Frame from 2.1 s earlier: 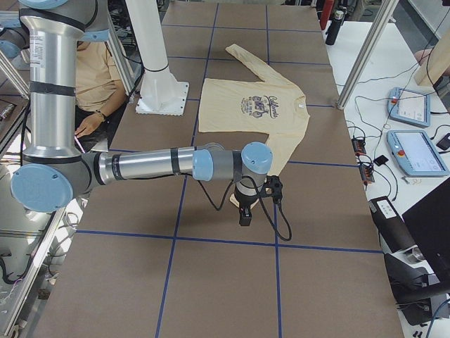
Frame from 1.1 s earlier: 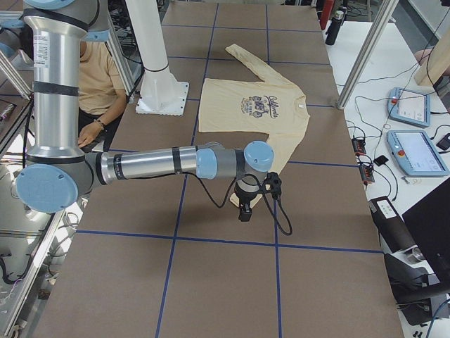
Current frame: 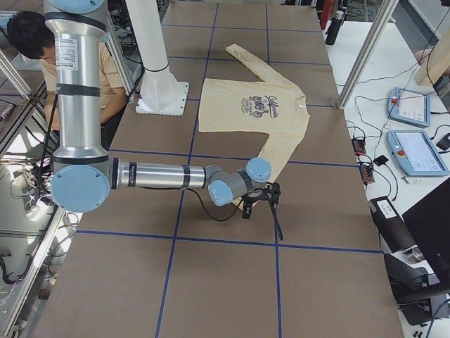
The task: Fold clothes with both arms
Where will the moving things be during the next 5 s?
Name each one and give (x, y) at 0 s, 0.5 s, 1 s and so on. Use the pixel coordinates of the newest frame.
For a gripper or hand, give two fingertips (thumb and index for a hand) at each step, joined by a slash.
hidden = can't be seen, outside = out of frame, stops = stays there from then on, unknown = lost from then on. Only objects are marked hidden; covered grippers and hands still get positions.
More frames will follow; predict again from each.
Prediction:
cream long-sleeve printed shirt: (259, 114) (259, 114) (259, 114) (259, 114) (259, 114) (259, 114) (259, 111) (258, 107) (258, 104) (257, 102) (256, 101)
reacher stick with green handle: hidden hidden hidden hidden hidden hidden hidden (93, 129) (90, 129) (86, 129) (82, 130)
hand on the left: outside outside outside outside outside outside outside (83, 115)/(79, 123) (78, 115)/(74, 123) (70, 115)/(67, 124) (63, 115)/(60, 126)
robot's right gripper: (247, 196)/(245, 215) (253, 196)/(251, 213) (249, 201)/(246, 218) (248, 202)/(245, 219) (246, 207)/(245, 214) (249, 200)/(249, 200) (267, 161)/(267, 161) (281, 114)/(281, 114) (292, 83)/(292, 83) (288, 68)/(288, 69) (281, 69)/(281, 69)

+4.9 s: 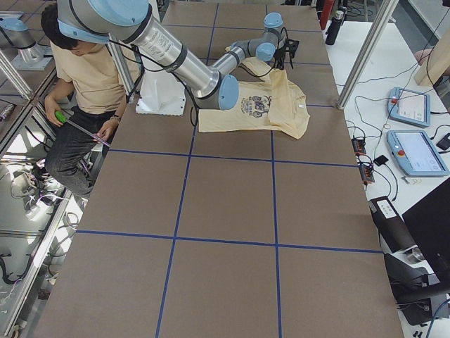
reacher stick with green handle: (82, 130) (79, 132) (75, 135) (75, 136) (75, 137) (74, 139) stops
hand on the left: (63, 115)/(60, 125) (59, 120)/(56, 128) (56, 123)/(53, 128) (65, 96)/(63, 98) (75, 70)/(72, 69) (74, 65)/(70, 64) (66, 72)/(61, 73) (67, 87)/(62, 89) (72, 104)/(68, 108) (73, 104)/(69, 109) (73, 100)/(68, 104)
robot's left gripper: outside outside/(264, 1) (267, 20)/(265, 23) (252, 34)/(251, 38) (241, 37)/(240, 40) (238, 40)/(237, 42) (236, 41)/(235, 44) (236, 42)/(235, 45) stops
robot's right gripper: (282, 69)/(282, 69) (277, 62)/(274, 69) (276, 61)/(271, 74) (277, 76)/(271, 90) (278, 82)/(271, 95) stops

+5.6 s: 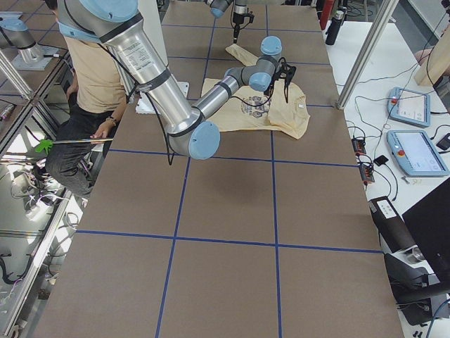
hand on the left: (72, 94)/(67, 99) (72, 103)/(65, 108) (72, 112)/(62, 117) stops
robot's left gripper: (235, 44)/(235, 44) (236, 43)/(235, 45) (236, 43)/(235, 45) (236, 43)/(235, 45) (235, 44)/(235, 46) (235, 44)/(235, 46) (235, 45)/(235, 46) (235, 45)/(235, 45) (238, 47)/(238, 47) (262, 62)/(262, 62) (278, 84)/(278, 84)
robot's right gripper: (276, 81)/(269, 95) (276, 82)/(269, 96) (275, 83)/(268, 97) (275, 84)/(268, 98) (275, 84)/(268, 98) (275, 85)/(268, 99) (275, 86)/(268, 100) (277, 85)/(270, 99) (285, 90)/(277, 104) (292, 118)/(283, 135) (287, 140)/(279, 159)

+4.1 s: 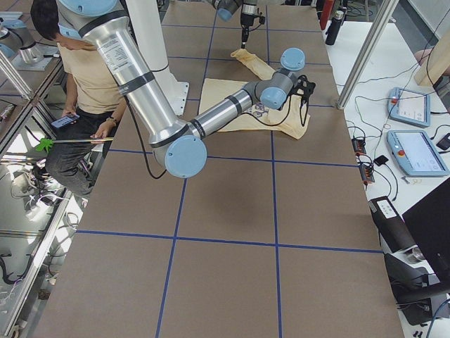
robot's left gripper: (242, 49)/(242, 49) (268, 67)/(268, 67) (279, 89)/(279, 89) (286, 100)/(286, 100) (285, 105)/(286, 105) (284, 101)/(287, 103) (266, 83)/(268, 84) (252, 57)/(252, 59) (249, 53)/(249, 55) (248, 55)/(248, 57) (247, 56)/(247, 58)
robot's right gripper: (288, 94)/(280, 108) (290, 124)/(282, 142) (287, 143)/(279, 162) (286, 146)/(278, 165) (287, 145)/(279, 164) (287, 140)/(279, 158) (265, 123)/(254, 138) (228, 116)/(217, 128) (213, 119)/(203, 131) (210, 123)/(200, 134) (208, 125)/(200, 133)

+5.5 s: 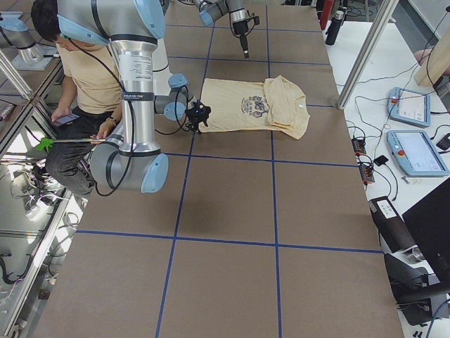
robot's left gripper: (246, 58)/(247, 60) (244, 60)/(245, 62) (225, 67)/(227, 70) (209, 72)/(210, 77) (206, 78)/(207, 82) (206, 81)/(207, 84) (205, 81)/(205, 84) (203, 81)/(204, 84) (203, 82)/(203, 84) (202, 80)/(202, 80) (204, 69)/(204, 69)
robot's right gripper: (205, 128)/(202, 131) (203, 127)/(202, 127) (199, 127)/(198, 127) (198, 127)/(198, 127) (198, 126)/(198, 126) (198, 126)/(198, 126) (198, 126)/(198, 126) (198, 125)/(198, 126) (198, 126)/(198, 126) (198, 125)/(198, 125) (204, 117)/(204, 117)

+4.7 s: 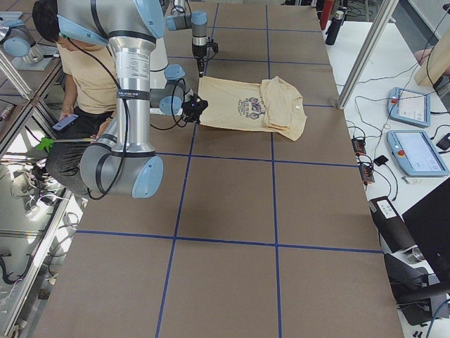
cream long-sleeve printed shirt: (253, 106) (258, 105) (263, 105) (268, 106) (272, 107) (275, 108) stops
smartphone: (65, 122) (64, 117) (62, 112) hidden hidden hidden hidden hidden hidden hidden hidden
hand on the left: (70, 116)/(60, 121) (68, 111)/(58, 116) (66, 105)/(55, 111) (68, 105)/(59, 111) (70, 107)/(64, 113) (72, 107)/(68, 115) (74, 103)/(68, 116) (73, 105)/(68, 115) (73, 110)/(67, 118) (75, 116)/(62, 126) (69, 124)/(58, 133)
robot's left gripper: (201, 78)/(201, 78) (208, 63)/(208, 63) (228, 57)/(228, 57) (251, 61)/(251, 61) (267, 64)/(267, 64) (278, 65)/(278, 66) (283, 71)/(284, 71) (284, 74)/(284, 74) stops
robot's right gripper: (199, 123)/(199, 123) (208, 113)/(207, 114) (230, 108)/(230, 108) (260, 111)/(259, 111) (280, 115)/(279, 115) (290, 120)/(290, 120) (295, 126)/(294, 127) (294, 131)/(293, 131) (295, 133)/(294, 133) (295, 132)/(294, 133) (299, 125)/(292, 132)

